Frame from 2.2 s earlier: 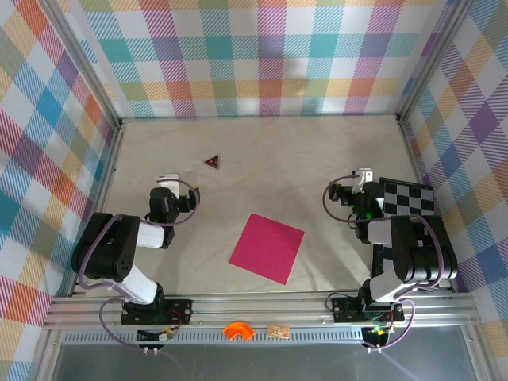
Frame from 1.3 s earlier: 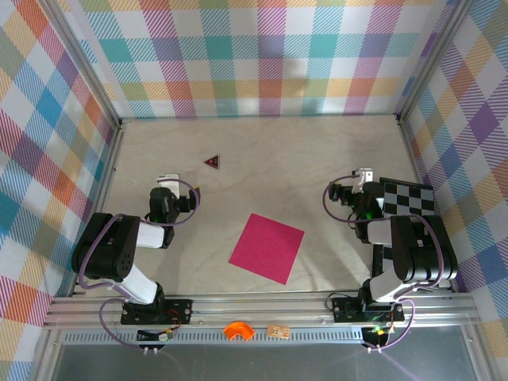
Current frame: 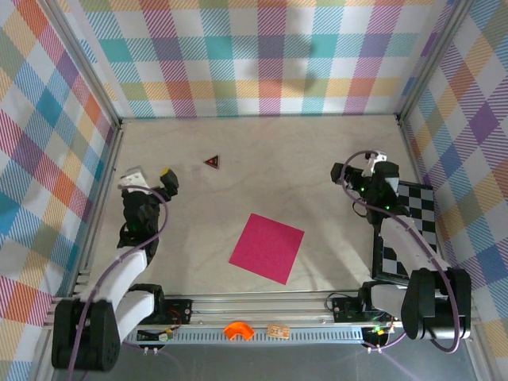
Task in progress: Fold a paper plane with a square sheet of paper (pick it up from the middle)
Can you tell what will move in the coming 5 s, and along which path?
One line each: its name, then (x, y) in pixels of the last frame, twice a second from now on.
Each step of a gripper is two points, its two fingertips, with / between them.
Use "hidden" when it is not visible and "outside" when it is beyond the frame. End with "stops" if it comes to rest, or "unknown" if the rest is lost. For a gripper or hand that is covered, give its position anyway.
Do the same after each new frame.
pink square paper sheet: (268, 248) (268, 248) (268, 248) (266, 247) (260, 242) (250, 235) (245, 231) stops
robot's left gripper: (137, 179)/(165, 170) (148, 205)/(168, 188) (163, 215)/(182, 199) (164, 221)/(185, 206) (164, 222)/(185, 210) (170, 219)/(191, 206) (181, 211)/(204, 201) (214, 215)/(243, 212) (231, 225)/(259, 226) (232, 229)/(259, 231) (234, 223)/(261, 224)
robot's right gripper: (338, 167)/(363, 172) (303, 207)/(320, 218) (278, 237)/(298, 244) (268, 254)/(292, 260) (262, 248)/(287, 250) (251, 239)/(275, 233) (267, 214)/(293, 215) (306, 218)/(331, 227) (313, 229)/(338, 240) (312, 232)/(335, 245) (308, 236)/(332, 247)

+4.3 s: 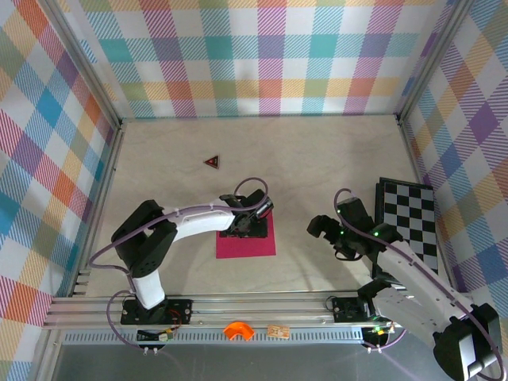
robot's left gripper: (231, 230)/(259, 231) (234, 221)/(262, 221) (233, 224)/(260, 224) (228, 225)/(255, 224) (228, 223)/(255, 223) (231, 223)/(258, 223) (229, 225)/(256, 226) (229, 225)/(255, 226) (229, 224)/(256, 225) (225, 226)/(252, 227) (227, 231)/(255, 232)
robot's right gripper: (313, 230)/(338, 243) (309, 234)/(333, 246) (307, 239)/(331, 249) (304, 238)/(328, 248) stops

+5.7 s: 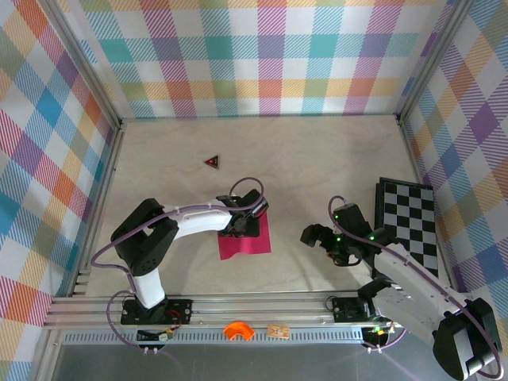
pink square paper sheet: (243, 230) (242, 229) (249, 228) (261, 224) (270, 224) (268, 229) (265, 230) (258, 232) stops
robot's left gripper: (230, 230)/(251, 231) (232, 230)/(248, 230) (239, 232)/(251, 231) (256, 220)/(266, 218) (262, 227)/(270, 223) (258, 232)/(266, 227) (246, 233)/(263, 229) (235, 230)/(253, 231) stops
robot's right gripper: (305, 241)/(328, 252) (305, 240)/(328, 252) (306, 240)/(329, 252) (307, 238)/(330, 250) (311, 225)/(333, 240) (307, 223)/(329, 235) (298, 222)/(319, 235) (288, 218)/(302, 228) (280, 226)/(288, 232) (274, 230)/(280, 234) (269, 229)/(271, 230)

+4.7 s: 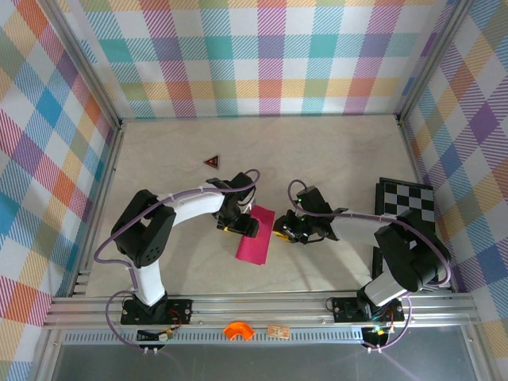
pink square paper sheet: (256, 234) (256, 234) (257, 234) (261, 236) (271, 240) stops
robot's left gripper: (232, 229)/(250, 235) (232, 229)/(251, 234) (232, 229)/(251, 235) (234, 222)/(253, 224) (244, 228)/(259, 226) (253, 235)/(268, 234) stops
robot's right gripper: (274, 231)/(278, 234) (267, 230)/(269, 231) (267, 231)/(267, 232) (271, 235)/(271, 235) (280, 237)/(280, 237) (280, 237)/(280, 237) (279, 232)/(284, 234) (299, 229)/(306, 231) (303, 232)/(309, 235) stops

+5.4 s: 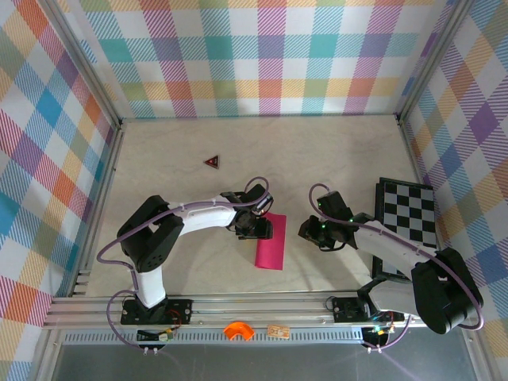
robot's left gripper: (252, 235)/(266, 236) (252, 235)/(266, 236) (252, 235)/(266, 236) (252, 235)/(266, 236) (252, 235)/(266, 236) (252, 235)/(267, 236) (249, 215)/(258, 215) (271, 220)/(271, 220) (272, 229)/(273, 229) (264, 237)/(264, 237) (270, 226)/(270, 226)
robot's right gripper: (302, 234)/(308, 237) (301, 235)/(307, 237) (295, 234)/(299, 237) (289, 238)/(289, 238) (277, 240)/(277, 240) (277, 242)/(278, 242) (281, 240)/(282, 240) stops

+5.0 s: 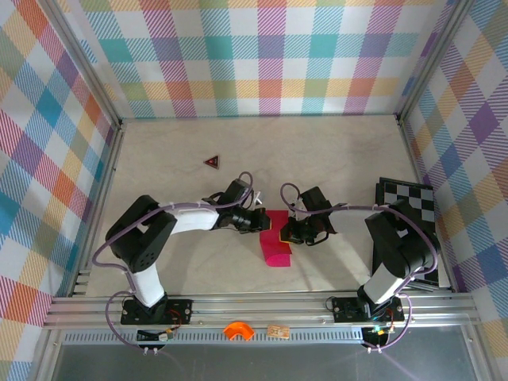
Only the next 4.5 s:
robot's left gripper: (270, 227)/(270, 227) (264, 229)/(264, 229) (268, 222)/(268, 222) (263, 216)/(264, 216) (260, 210)/(261, 210) (253, 201)/(253, 201) (266, 214)/(266, 214) (267, 238)/(267, 238) (258, 242)/(258, 242) (269, 239)/(270, 239)

